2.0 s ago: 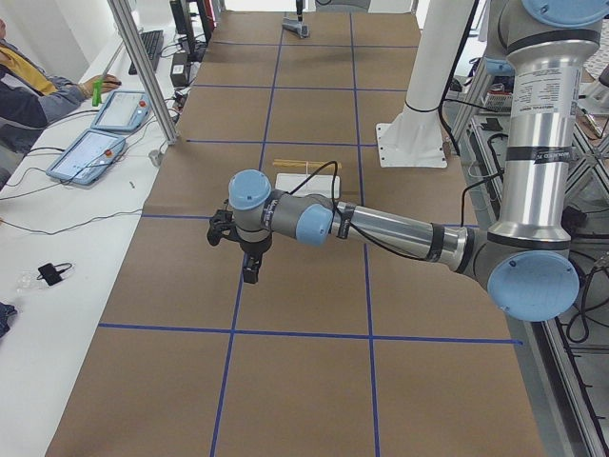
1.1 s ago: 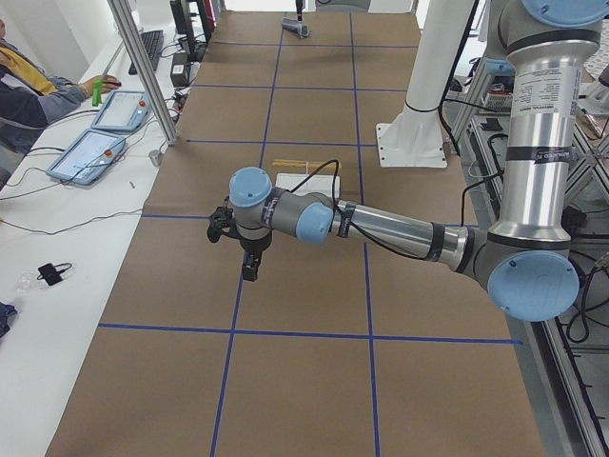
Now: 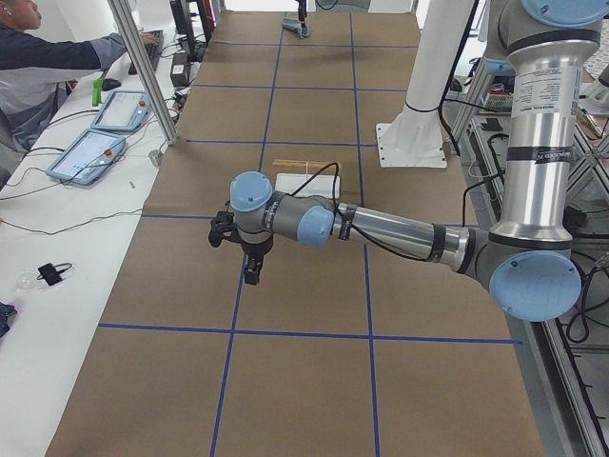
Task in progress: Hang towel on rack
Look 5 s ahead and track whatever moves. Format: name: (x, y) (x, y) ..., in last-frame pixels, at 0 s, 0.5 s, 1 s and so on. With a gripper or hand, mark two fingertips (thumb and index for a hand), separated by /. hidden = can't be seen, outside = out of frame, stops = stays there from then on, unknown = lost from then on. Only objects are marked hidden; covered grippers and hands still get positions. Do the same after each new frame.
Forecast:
grey towel: (296, 28) (296, 28) (296, 28) (296, 28) (296, 28) (296, 28) (294, 28) (290, 29) (282, 31) (267, 36) (251, 40)
person's hand: (150, 42)/(160, 40) (128, 41)/(138, 38) (107, 41)/(116, 37) (107, 64)/(118, 65) (108, 79)/(120, 83) (108, 79)/(120, 83) (99, 79)/(110, 80) (85, 78)/(96, 75) (76, 78)/(86, 74) (70, 78)/(79, 77) (65, 77)/(73, 80)
robot's left gripper: (255, 280)/(264, 251) (256, 282)/(264, 253) (256, 284)/(265, 255) (255, 282)/(264, 254) (255, 282)/(264, 253) (255, 280)/(264, 251) (255, 280)/(264, 251) (255, 279)/(264, 250) (253, 265)/(259, 236) (239, 230)/(239, 200) (231, 192)/(224, 164)
robot's right gripper: (304, 30)/(305, 21) (303, 26)/(302, 16) (301, 29)/(301, 21) (299, 32)/(303, 24) (295, 33)/(301, 26) (295, 34)/(300, 28) (297, 36)/(301, 31) (298, 34)/(299, 34) (284, 25)/(284, 25) (264, 17)/(265, 17) (254, 30)/(255, 29)

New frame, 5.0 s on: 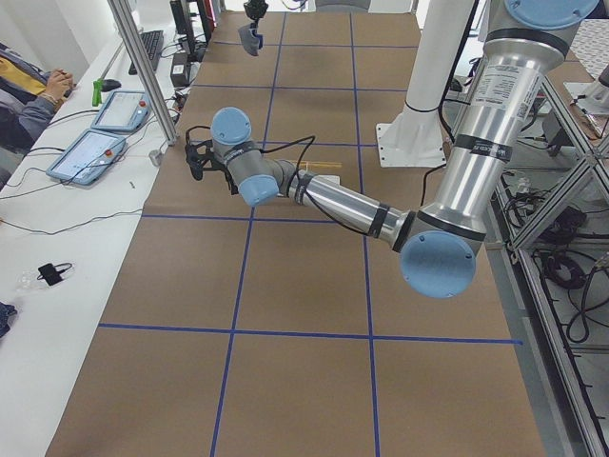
grey towel: (250, 40) (257, 56) (260, 65) (262, 72) (264, 79) (265, 82) (266, 85) (266, 88) (267, 88) (270, 92) (275, 98)
person's hand: (65, 77)/(72, 80) (66, 78)/(74, 83) (64, 78)/(72, 85) (61, 79)/(68, 87) (59, 79)/(66, 90) (59, 80)/(66, 90) (58, 82)/(66, 90) (58, 83)/(66, 90) (57, 81)/(66, 88) (56, 80)/(64, 87) (53, 79)/(61, 85)
robot's left gripper: (232, 189)/(224, 161) (242, 150)/(230, 124) (254, 131)/(237, 109) (269, 119)/(249, 101) (282, 109)/(262, 95) (284, 103)/(264, 90) (285, 100)/(265, 86) (283, 96)/(266, 86) (274, 91)/(271, 89) stops
robot's right gripper: (254, 31)/(255, 31) (261, 47)/(262, 47) (267, 58)/(268, 58) (269, 68)/(270, 68) (268, 70)/(269, 70) (270, 74)/(271, 74) (270, 75)/(271, 75) (270, 75)/(271, 75) (271, 75)/(272, 75) (270, 75)/(273, 77) (272, 64)/(284, 72)

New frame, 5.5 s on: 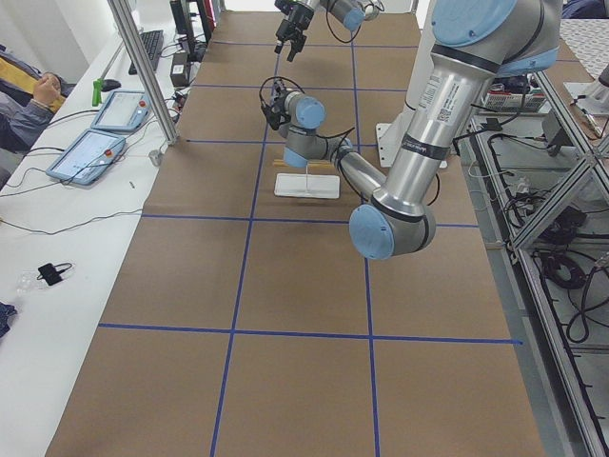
grey towel: (279, 105) (290, 124) (301, 144) (303, 158) (297, 166) (292, 172) stops
robot's left gripper: (280, 96)/(279, 95) (303, 116)/(303, 115) (309, 137)/(309, 136) (304, 145)/(304, 144) (292, 156)/(292, 155) (285, 173)/(285, 172) (284, 182)/(284, 179) (286, 199)/(283, 178) (276, 218)/(276, 191) (244, 263)/(252, 237) (236, 285)/(250, 260)
robot's right gripper: (277, 56)/(288, 63) (276, 52)/(287, 58) (273, 48)/(284, 52) (270, 45)/(281, 47) (272, 42)/(281, 41) (278, 41)/(285, 38) (278, 41)/(285, 38) (277, 40)/(285, 36) (277, 37)/(284, 33) (280, 29)/(283, 22) (288, 23)/(287, 14)

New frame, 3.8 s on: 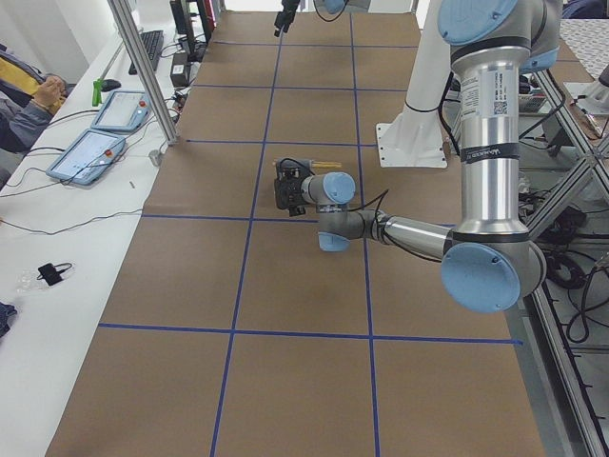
robot's left gripper: (284, 206)/(281, 180) (258, 243)/(262, 216) (235, 281)/(248, 257) (250, 279)/(262, 253) (263, 272)/(273, 245) (269, 280)/(279, 253) (272, 289)/(281, 261) (273, 286)/(281, 257) (272, 285)/(281, 257) (275, 291)/(282, 262) (275, 292)/(283, 263)
robot's right gripper: (277, 39)/(284, 35) (278, 33)/(283, 27) (283, 25)/(284, 17) (293, 21)/(291, 12) (297, 17)/(295, 10) (294, 14)/(294, 8) (291, 17)/(292, 10) (289, 20)/(290, 13) (293, 19)/(293, 11) (294, 20)/(294, 11) (301, 21)/(300, 12)

